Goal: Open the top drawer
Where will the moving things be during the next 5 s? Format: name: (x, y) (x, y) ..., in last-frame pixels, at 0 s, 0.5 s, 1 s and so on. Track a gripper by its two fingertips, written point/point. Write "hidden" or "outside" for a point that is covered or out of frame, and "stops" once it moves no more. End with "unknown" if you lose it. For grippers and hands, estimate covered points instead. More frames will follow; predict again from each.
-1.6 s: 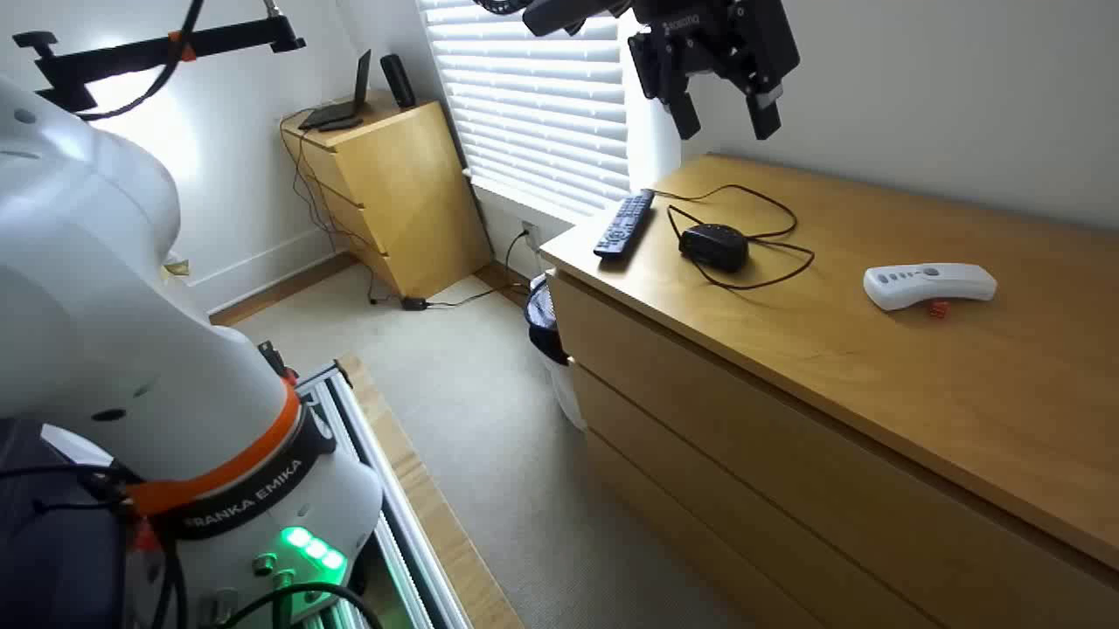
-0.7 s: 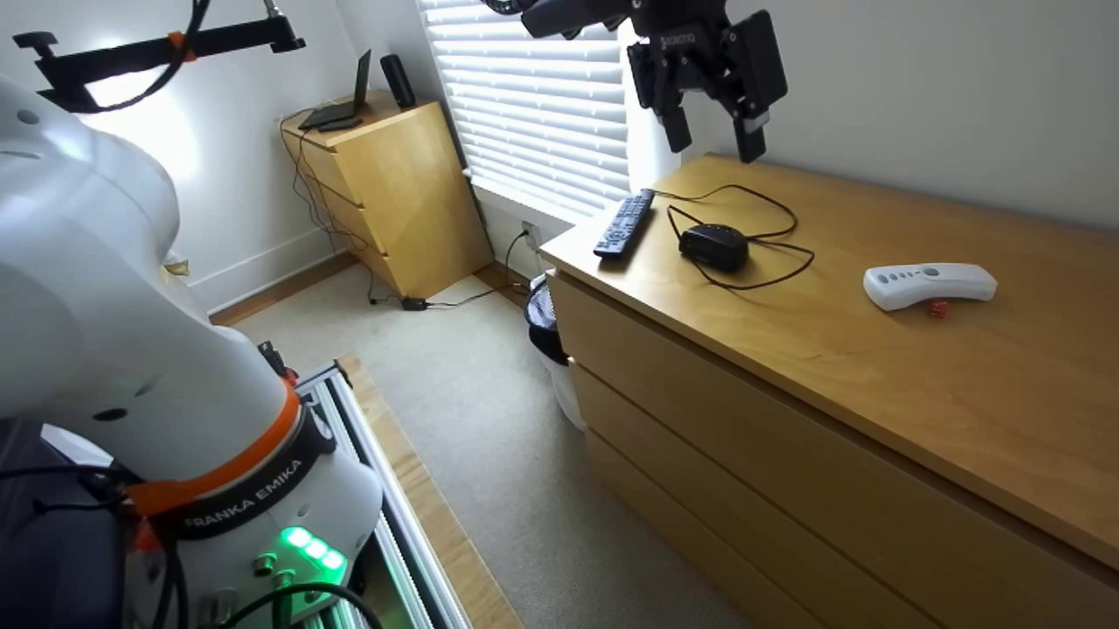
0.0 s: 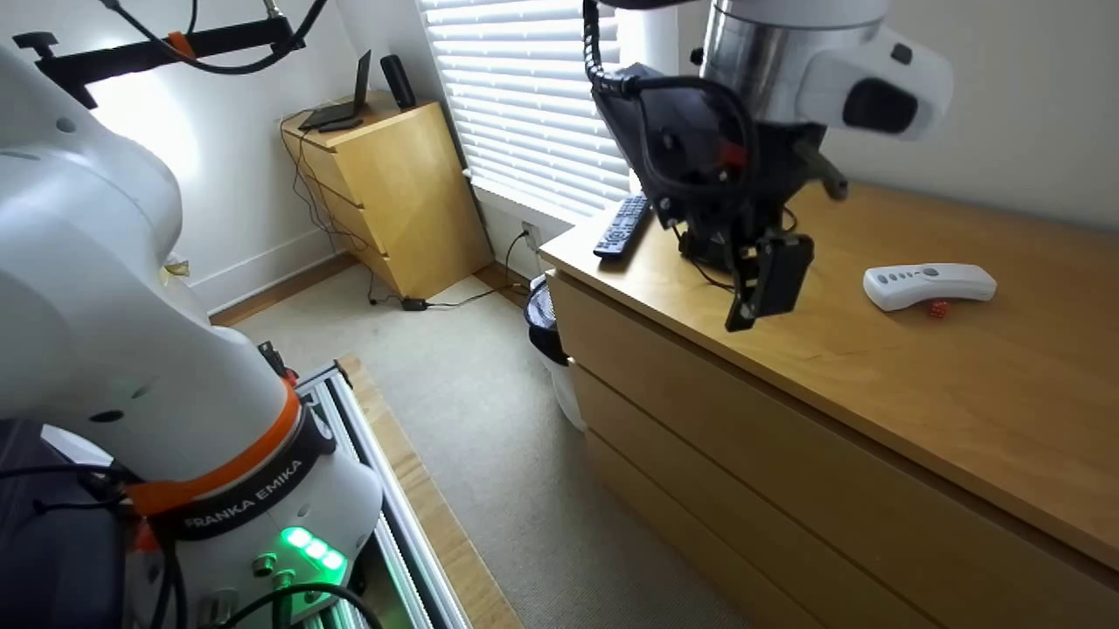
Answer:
black robot gripper: (692, 280)/(736, 327) (711, 348)/(758, 400) (729, 416)/(781, 474) (741, 461)/(794, 521) (741, 460)/(791, 517) (758, 463)/(797, 512) (789, 466)/(815, 493) (809, 450)/(830, 469) (825, 446)/(846, 464) (840, 443)/(861, 459) (850, 438)/(871, 454)

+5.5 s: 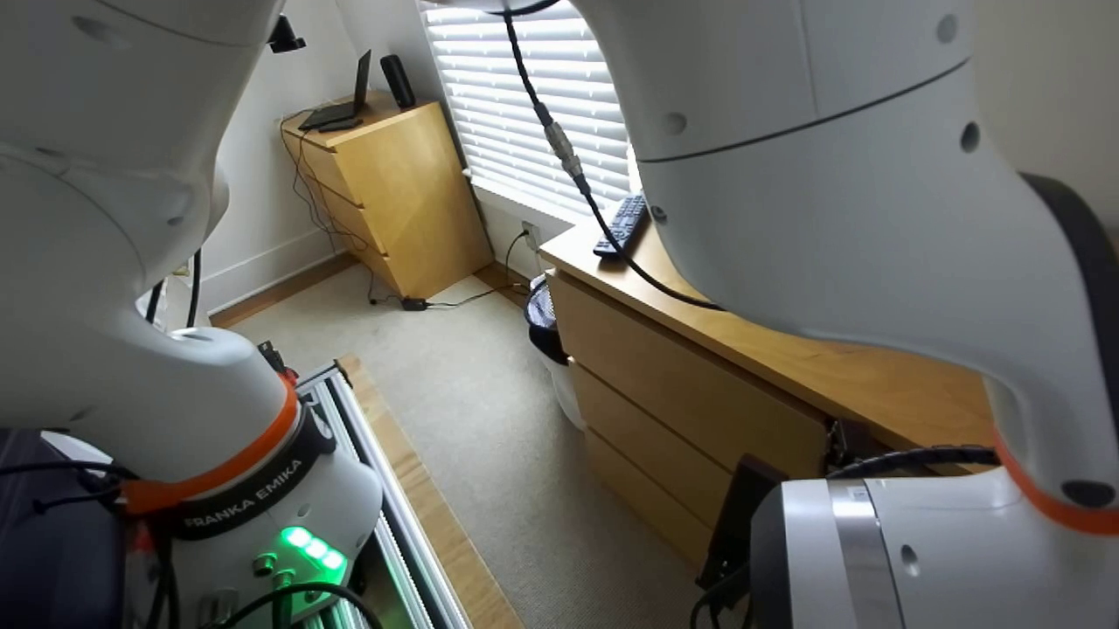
light wooden drawer: (818, 472) (818, 472) (815, 473) (805, 475) (786, 480) (774, 483) stops
black robot gripper: (850, 435)/(871, 449) (851, 434)/(872, 448) (849, 439)/(870, 453) (841, 453)/(862, 467) (817, 490)/(837, 504) (817, 516)/(838, 531) (847, 519)/(870, 535) (873, 493)/(897, 508) (864, 505)/(888, 522) (835, 532)/(859, 550) (817, 552)/(840, 570)

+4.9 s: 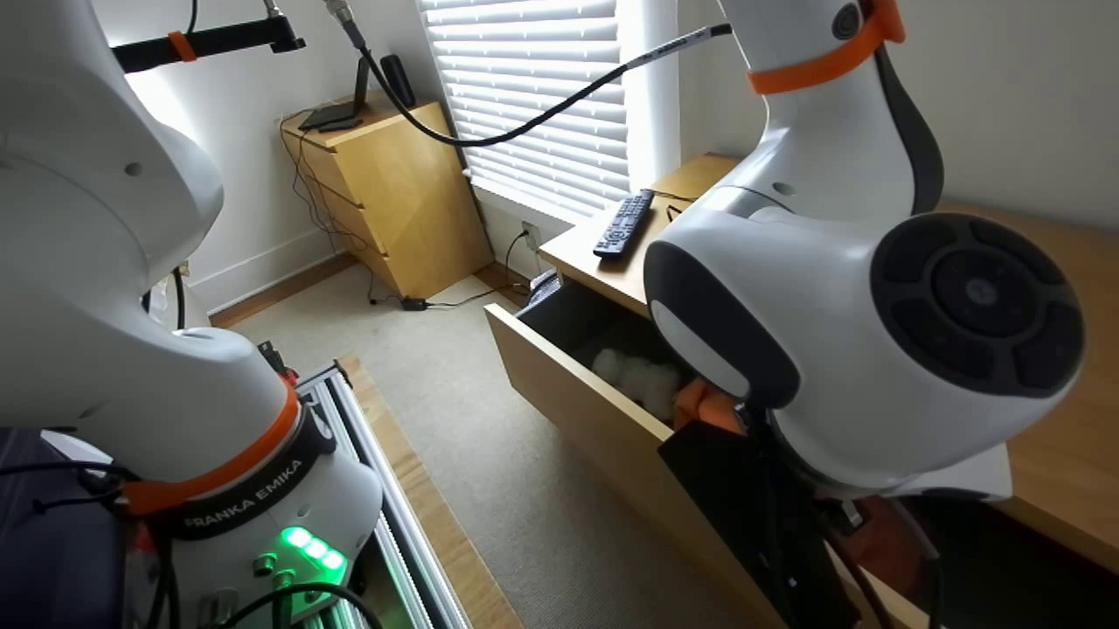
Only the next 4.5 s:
light wooden drawer: (771, 484) (767, 485) (763, 486) (747, 490) (731, 494) stops
black robot gripper: (818, 550)/(841, 568) (811, 565)/(834, 583) (804, 580)/(826, 597) (776, 615)/(799, 627) (744, 617)/(770, 627) (741, 576)/(765, 594) (736, 489)/(758, 514) (730, 386)/(754, 417) (726, 336)/(759, 375) (717, 316)/(754, 360)

